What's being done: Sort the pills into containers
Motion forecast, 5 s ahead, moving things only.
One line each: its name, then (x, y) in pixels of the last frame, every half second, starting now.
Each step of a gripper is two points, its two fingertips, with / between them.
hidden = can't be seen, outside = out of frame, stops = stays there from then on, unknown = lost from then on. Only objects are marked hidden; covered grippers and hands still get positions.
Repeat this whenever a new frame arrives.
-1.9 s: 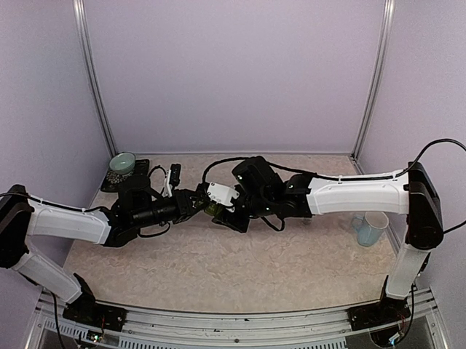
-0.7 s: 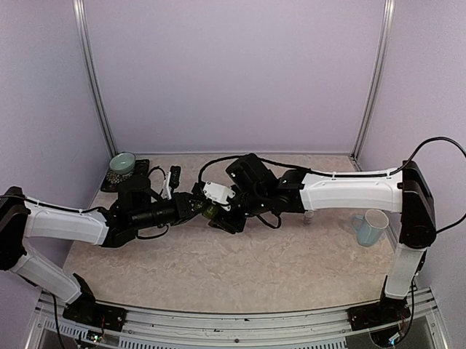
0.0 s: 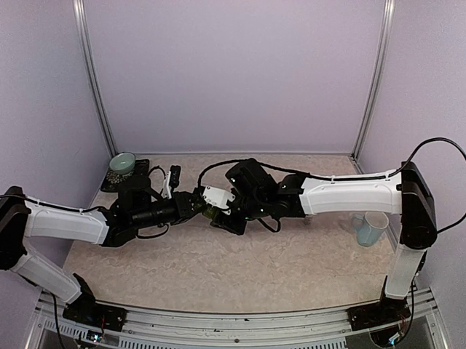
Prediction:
green pill organizer: (208, 209) (208, 209) (209, 208) (210, 207) (210, 208) (211, 208) (208, 216) (204, 226) (206, 221) (204, 218) (202, 215)
robot's left gripper: (206, 204)/(209, 201) (206, 204)/(210, 202) (206, 203)/(209, 201) (205, 201)/(209, 199) (206, 202)/(209, 200) (207, 202)/(210, 200) (202, 218)/(206, 216) (199, 220)/(203, 217) (199, 213)/(203, 209) (197, 208)/(200, 205) (197, 208)/(200, 204)
robot's right gripper: (213, 223)/(218, 211) (214, 224)/(218, 212) (214, 223)/(218, 212) (214, 221)/(218, 210) (215, 222)/(218, 211) (217, 221)/(220, 211) (215, 211)/(218, 200) (223, 227)/(228, 204) (212, 229)/(219, 202) (212, 234)/(219, 211) (210, 227)/(218, 205)

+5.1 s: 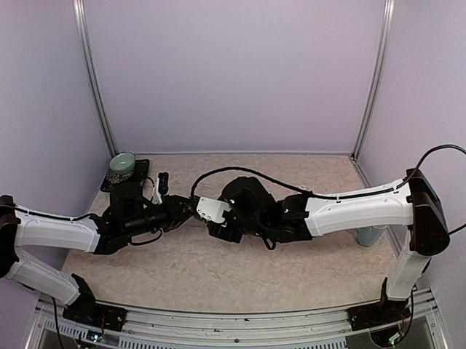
green pill organizer: (202, 214) (201, 212) (200, 209) (201, 214) (200, 220) (200, 220) (200, 220) (199, 219) (198, 218) (199, 216) (197, 223)
robot's left gripper: (197, 208)/(200, 204) (196, 208)/(199, 205) (194, 206)/(197, 202) (194, 205)/(197, 202) (195, 216)/(198, 213) (194, 214)/(198, 211) (194, 213)/(198, 210) (194, 212)/(197, 209) (193, 212)/(196, 208) (193, 211)/(196, 207) (192, 217)/(195, 214)
robot's right gripper: (208, 226)/(216, 205) (208, 225)/(212, 211) (208, 219)/(210, 215) (209, 218)/(209, 216) (215, 196)/(221, 182) (211, 225)/(219, 203) (206, 234)/(214, 210) (204, 229)/(212, 207) (203, 228)/(208, 214) (206, 225)/(209, 212) (209, 216)/(214, 201)

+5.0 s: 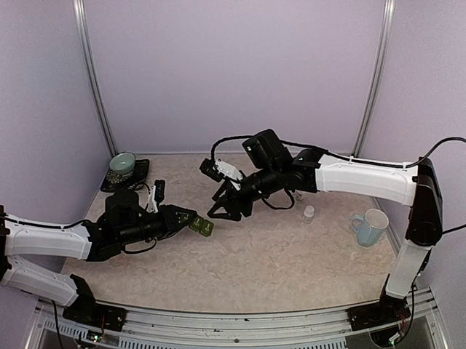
robot's right gripper: (209, 216)/(214, 201) (201, 241)/(210, 210) (204, 243)/(213, 215) (198, 233)/(208, 207) (200, 233)/(209, 207) (201, 230)/(208, 210) (203, 230)/(206, 218) (204, 232)/(207, 220) (207, 226)/(212, 208) (207, 237)/(215, 207) (206, 238)/(216, 208)

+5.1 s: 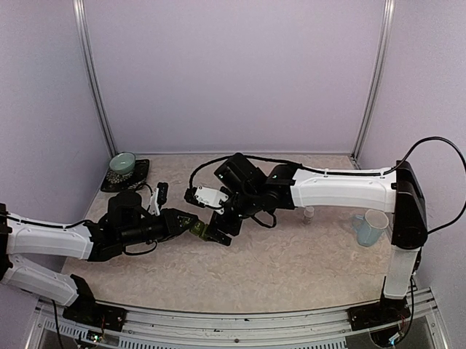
green pill organizer: (198, 228) (198, 228) (197, 228) (198, 228) (199, 228) (200, 228) (201, 229) (210, 229) (237, 226) (237, 220) (233, 223)
robot's left gripper: (192, 221)/(196, 218) (192, 221)/(196, 218) (192, 221)/(196, 218) (193, 221)/(197, 219) (194, 221)/(197, 218) (195, 221)/(198, 218) (195, 220)/(198, 218) (204, 224)/(207, 221) (231, 222)/(235, 218) (230, 217)/(234, 213) (221, 226)/(228, 219)
robot's right gripper: (205, 239)/(215, 209) (204, 237)/(215, 208) (210, 225)/(224, 195) (212, 218)/(228, 189) (214, 218)/(229, 190) (210, 226)/(223, 198) (211, 224)/(224, 197) (250, 181)/(272, 163) (270, 180)/(294, 169) (279, 178)/(304, 170) (280, 179)/(305, 171)

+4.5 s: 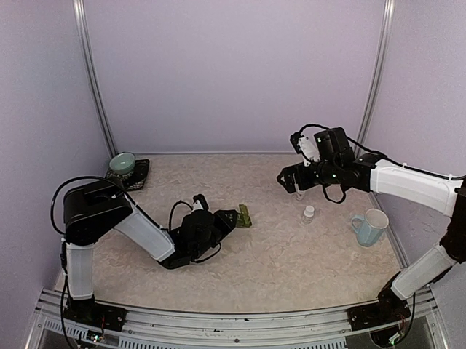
green pill organizer: (237, 220) (233, 223) (229, 226) stops
small white-capped pill bottle: (300, 193) (300, 193) (300, 193) (300, 193) hidden hidden hidden hidden hidden (249, 252) (249, 252)
robot's left gripper: (231, 217)/(235, 213) (222, 225)/(229, 219) (208, 226)/(218, 217) (191, 216)/(209, 201) (186, 212)/(206, 199) (178, 213)/(199, 199) (175, 211)/(197, 198) (166, 205)/(190, 196) (149, 212)/(172, 204) (161, 222)/(188, 220) (235, 218)/(257, 235)
robot's right gripper: (279, 178)/(304, 170) (280, 179)/(305, 171) (293, 174)/(319, 171) (294, 185)/(317, 180) (297, 190)/(314, 188) (293, 192)/(306, 190) (295, 192)/(300, 191) (258, 202)/(262, 198) (248, 252)/(252, 247) (245, 263)/(255, 244) (259, 238)/(281, 214)

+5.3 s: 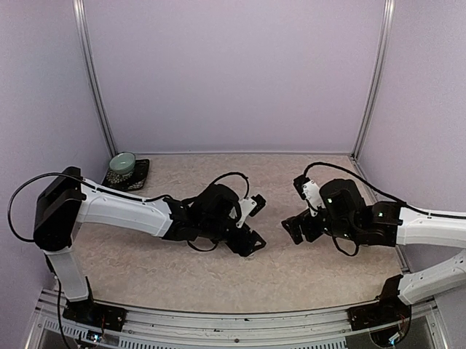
small white-capped pill bottle: (249, 252) (249, 252) (249, 252) (249, 252) (249, 250) (253, 224) (252, 223) (253, 225) (252, 224) (252, 221) (252, 220)
robot's left gripper: (249, 231)/(264, 245) (247, 240)/(259, 252) (248, 244)/(255, 250) (247, 246)/(254, 252) (248, 245)/(253, 249) (249, 213)/(254, 218) (245, 215)/(248, 221) (248, 217)/(249, 224) (247, 214)/(248, 222) (245, 212)/(247, 219) (245, 211)/(246, 218)
robot's right gripper: (283, 223)/(310, 207) (291, 220)/(318, 206) (291, 221)/(317, 206) (291, 221)/(317, 207) (284, 224)/(307, 208) (264, 236)/(274, 213) (259, 245)/(255, 220) (258, 238)/(251, 220) (255, 228)/(250, 220) (254, 232)/(247, 221) (256, 233)/(247, 219)

